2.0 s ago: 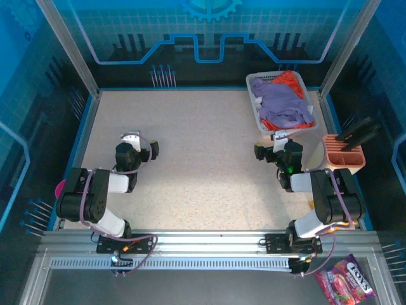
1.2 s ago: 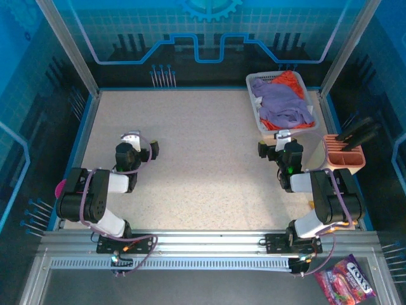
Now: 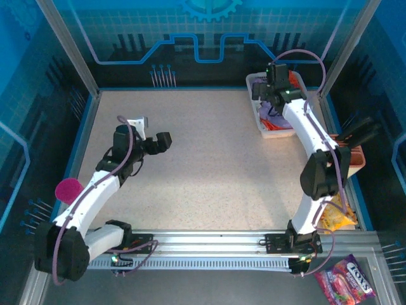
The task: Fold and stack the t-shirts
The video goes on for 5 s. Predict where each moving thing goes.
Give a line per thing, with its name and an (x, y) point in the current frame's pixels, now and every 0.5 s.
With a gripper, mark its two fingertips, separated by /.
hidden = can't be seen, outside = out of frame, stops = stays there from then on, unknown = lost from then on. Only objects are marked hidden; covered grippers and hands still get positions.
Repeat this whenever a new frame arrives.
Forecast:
purple t-shirt: (282, 105) (282, 105) (282, 105) (277, 99) (249, 92) (206, 125) (213, 167) (216, 184) (216, 184) (216, 184) (212, 182)
robot's left gripper: (146, 135)/(167, 134) (150, 143)/(170, 142) (151, 147)/(171, 145) (151, 147)/(170, 145) (150, 140)/(170, 138) (140, 134)/(161, 130) (146, 141)/(163, 137) (160, 150)/(176, 145) (162, 150)/(177, 145) (166, 159)/(178, 155) (186, 138)/(201, 143)
robot's right gripper: (261, 87)/(284, 90) (275, 100)/(296, 104) (283, 103)/(288, 104) (289, 79)/(289, 79) (248, 51)/(249, 51) (223, 62)/(226, 60) (213, 117)/(228, 107) (213, 174)/(228, 164) (210, 177)/(217, 173) (232, 153)/(232, 152) (223, 142)/(223, 142)

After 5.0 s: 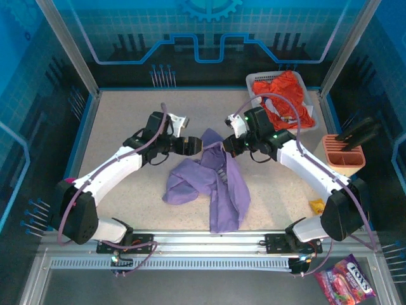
purple t-shirt: (212, 182) (210, 182) (209, 180) (203, 129) (199, 122) (196, 122) (195, 121) (200, 108) (176, 141) (163, 148) (166, 149)
robot's left gripper: (186, 138)/(201, 143) (201, 135)/(211, 149) (216, 128)/(217, 129) (202, 68)/(203, 69) (182, 66)/(183, 66) (180, 68)/(180, 68) (172, 68)/(172, 68) (141, 79)/(142, 79) (130, 117)/(131, 117) (131, 124)/(132, 124) (133, 132)/(133, 132)
robot's right gripper: (223, 142)/(223, 142) (221, 131)/(221, 131) (222, 127)/(223, 127) (227, 127)/(247, 124) (205, 150)/(226, 145) (175, 141)/(191, 139) (196, 129)/(197, 130) (231, 100)/(232, 100) (218, 108)/(238, 107) (209, 152)/(227, 145) (205, 147)/(209, 146)

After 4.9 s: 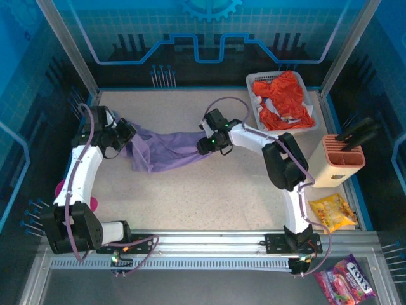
purple t-shirt: (162, 148) (181, 152) (200, 156) (203, 156) (201, 157) (201, 158) (201, 158) (202, 154) (202, 150) stops
robot's left gripper: (132, 131)/(133, 131) (142, 137)/(142, 137) (148, 139)/(148, 139) (138, 148)/(142, 145) (128, 163)/(139, 156) (128, 166)/(139, 159) (129, 168)/(139, 161) (135, 160)/(135, 160) (131, 145)/(140, 140) (133, 174)/(142, 167) (142, 183)/(149, 178)
robot's right gripper: (201, 148)/(211, 145) (219, 144)/(219, 144) (227, 109)/(241, 111) (245, 154)/(256, 157) (249, 178)/(256, 179) (248, 187)/(255, 187) (251, 191)/(252, 191) (260, 169)/(261, 169) (261, 156)/(267, 158) (256, 162)/(272, 169) (254, 165)/(266, 171)

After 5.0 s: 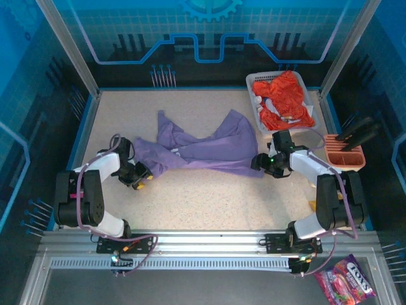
purple t-shirt: (202, 150) (202, 150) (202, 148) (203, 148) (203, 148) (203, 147) (197, 137) (193, 124) (181, 136) (184, 119) (181, 81)
robot's left gripper: (142, 183)/(149, 178) (143, 182)/(144, 182) (141, 169)/(145, 166) (139, 180)/(149, 173) (137, 179)/(146, 172) (141, 167)/(141, 166) (121, 114)/(121, 113) (81, 66)/(81, 66) (80, 70)/(80, 70) (102, 52)/(102, 52) outside
robot's right gripper: (254, 165)/(266, 171) (258, 163)/(262, 165) (264, 157)/(264, 157) (265, 155)/(265, 155) (266, 155)/(266, 156) (266, 154)/(267, 154) (274, 124)/(274, 124) (288, 91)/(288, 91) (274, 95)/(274, 95) (273, 74)/(274, 75) (274, 22)/(274, 23)

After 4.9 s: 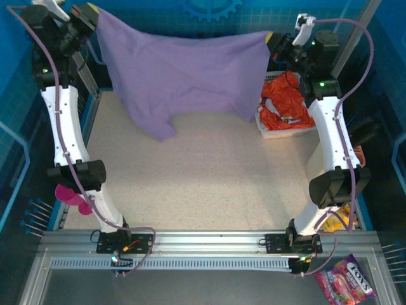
purple t-shirt: (181, 76) (182, 102) (184, 140) (185, 151) (186, 154) (186, 157) stops
robot's left gripper: (88, 3)/(88, 3) (102, 74)/(102, 74) (119, 148)/(119, 148) (127, 176)/(127, 176) (125, 185)/(125, 185) (124, 204)/(129, 194) (115, 179)/(127, 165) (119, 129)/(134, 119) (126, 105)/(140, 98) (135, 101)/(149, 95) (136, 102)/(149, 99)
robot's right gripper: (271, 31)/(271, 31) (258, 79)/(259, 79) (250, 152)/(250, 152) (260, 174)/(260, 175) (265, 182)/(268, 183) (266, 178)/(277, 182) (251, 151)/(269, 155) (240, 128)/(259, 131) (232, 114)/(249, 116) (231, 110)/(246, 112) (230, 113)/(245, 114)

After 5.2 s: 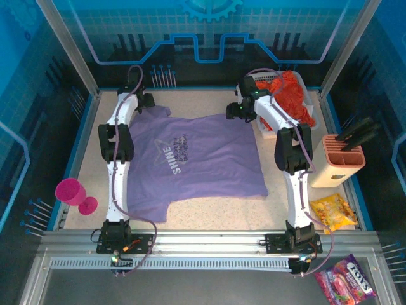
purple t-shirt: (187, 160) (187, 160) (187, 159) (187, 160) (187, 162) (188, 164) (188, 164) (188, 164) (188, 164) (191, 158) (197, 148)
white plastic basket: (282, 104) (282, 104) (282, 104) (283, 104) (286, 103) (292, 102) stops
orange t-shirt: (284, 102) (284, 102) (284, 102) (284, 102) (288, 101) (294, 100) stops
robot's left gripper: (136, 104)/(148, 102) (142, 102)/(142, 102) (139, 94)/(139, 94) (132, 105)/(132, 105) (129, 127)/(129, 127) (129, 132)/(130, 132) (132, 131)/(132, 131) (133, 131)/(133, 131) (133, 131)/(133, 131) (135, 111)/(135, 111) (141, 88)/(141, 88)
robot's right gripper: (230, 114)/(244, 115) (230, 113)/(244, 114) (231, 113)/(245, 114) (230, 106)/(244, 107) (233, 111)/(247, 112) (238, 106)/(255, 110) (241, 102)/(255, 107) (232, 107)/(243, 110) (238, 110)/(238, 110) (247, 100)/(247, 100) (258, 88)/(259, 89)

